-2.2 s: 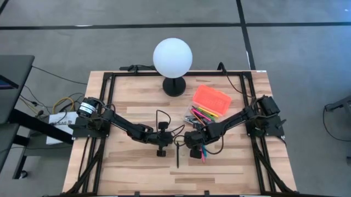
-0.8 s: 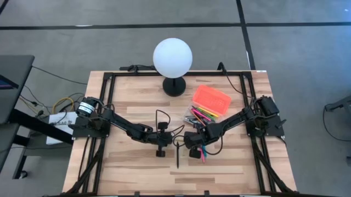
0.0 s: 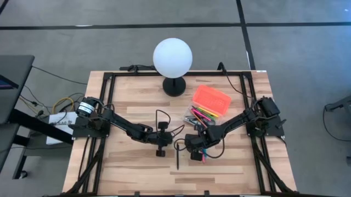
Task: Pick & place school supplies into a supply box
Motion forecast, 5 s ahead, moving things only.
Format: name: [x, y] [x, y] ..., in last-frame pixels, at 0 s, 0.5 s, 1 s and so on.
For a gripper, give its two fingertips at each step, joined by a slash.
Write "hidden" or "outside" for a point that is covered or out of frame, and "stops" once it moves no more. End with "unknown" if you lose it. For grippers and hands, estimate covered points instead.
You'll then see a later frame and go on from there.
white and teal pen: hidden hidden hidden hidden hidden hidden [190, 121] [197, 119] [196, 124] stops
robot's left gripper: [173, 140]/[173, 140] [174, 140]/[173, 144] [173, 139]/[173, 145] [171, 137]/[171, 144] [168, 133]/[169, 140] [157, 131]/[158, 137] stops
robot's right gripper: [191, 144]/[191, 144] [191, 143]/[191, 143] [191, 144]/[191, 143] [188, 143]/[188, 143] [193, 143]/[193, 143] [197, 141]/[197, 141] [206, 126]/[206, 126] [212, 120]/[212, 120] [217, 123]/[217, 123] [215, 123]/[217, 121] [209, 130]/[211, 128]

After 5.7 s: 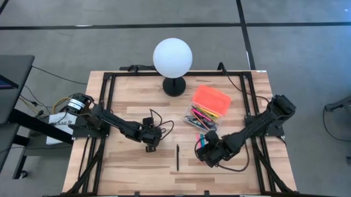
pink pen: [201, 149] [201, 149] [201, 149] [201, 149] [201, 149] [197, 149] [182, 148] [179, 148] stops
teal marker: [203, 146] [203, 146] [203, 146] [203, 146] [203, 146] [204, 146] [202, 150] [204, 155] [204, 155] [202, 149] [201, 131]
dark green crayon: [201, 146] [201, 146] [201, 146] [201, 146] [201, 146] [198, 146] [185, 146] stops
robot's right gripper: [205, 148]/[207, 147] [202, 146]/[205, 145] [204, 147]/[206, 146] [203, 146]/[205, 145] [203, 148]/[205, 148] [204, 153]/[206, 152] [207, 160]/[208, 159] [212, 165]/[212, 165] [211, 163]/[211, 163] [208, 155]/[209, 155] [207, 135]/[207, 135]

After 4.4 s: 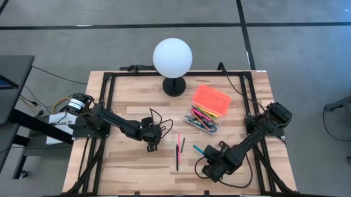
teal marker: [202, 153] [202, 135] [197, 117] [201, 112] [202, 112] hidden hidden [202, 117] stops
robot's left gripper: [157, 131]/[158, 137] [157, 131]/[158, 137] [160, 131]/[162, 137] [160, 131]/[162, 137] [160, 131]/[162, 137] [162, 134]/[164, 140] [172, 145]/[173, 151] [180, 149]/[179, 155] [182, 151]/[181, 158] [176, 153]/[175, 160] [172, 148]/[172, 155]
robot's right gripper: [209, 158]/[209, 158] [207, 140]/[208, 140] [204, 121]/[204, 121] [206, 119]/[207, 118] [206, 118]/[207, 117] [203, 123]/[207, 118] [211, 142]/[215, 138] [219, 154]/[223, 150] [221, 154]/[224, 151] stops

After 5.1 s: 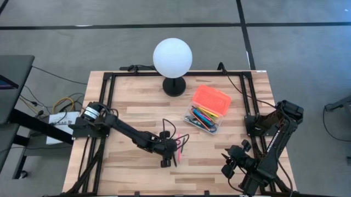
black pen: [173, 154] [165, 145] [165, 145] [164, 145] [163, 143] [163, 142] [162, 142] [162, 142] [161, 141] [179, 128] [196, 120]
robot's left gripper: [171, 147]/[172, 153] [171, 136]/[170, 143] [170, 142]/[167, 148] [164, 139]/[162, 145] [161, 140]/[160, 142] [159, 141]/[158, 143] [157, 142]/[156, 143] [157, 142]/[157, 143] [158, 141]/[158, 142] [177, 128]/[177, 129] [194, 121]/[194, 122]
robot's right gripper: [222, 154]/[225, 150] [222, 154]/[225, 150] [222, 153]/[225, 149] [220, 151]/[223, 147] [218, 148]/[222, 145] [218, 148]/[221, 144] [218, 148]/[221, 144] [218, 149]/[221, 145] [218, 149]/[221, 145] [218, 150]/[221, 147] [217, 152]/[220, 149]

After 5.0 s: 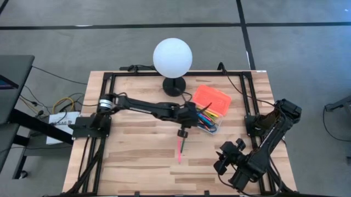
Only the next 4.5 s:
pink pen: [179, 148] [179, 148] [179, 148] [179, 148] [179, 148] [179, 148] [179, 148] [178, 148] [175, 147] [173, 145]
dark green crayon: [183, 146] [183, 146] [183, 146] [183, 146] [183, 146] hidden hidden [188, 145] [195, 145] [200, 145]
robot's left gripper: [194, 121]/[194, 122] [198, 114]/[198, 115] [196, 114]/[195, 119] [180, 130]/[179, 134] [178, 143]/[176, 146] [182, 143]/[180, 145] [182, 145]/[180, 146] [181, 144]/[178, 146] [173, 143]/[171, 145] [168, 140]/[167, 143]
robot's right gripper: [217, 152]/[220, 149] [216, 154]/[219, 150] [216, 154]/[219, 150] [208, 151]/[212, 147] [209, 152]/[212, 149] [211, 156]/[214, 153] stops

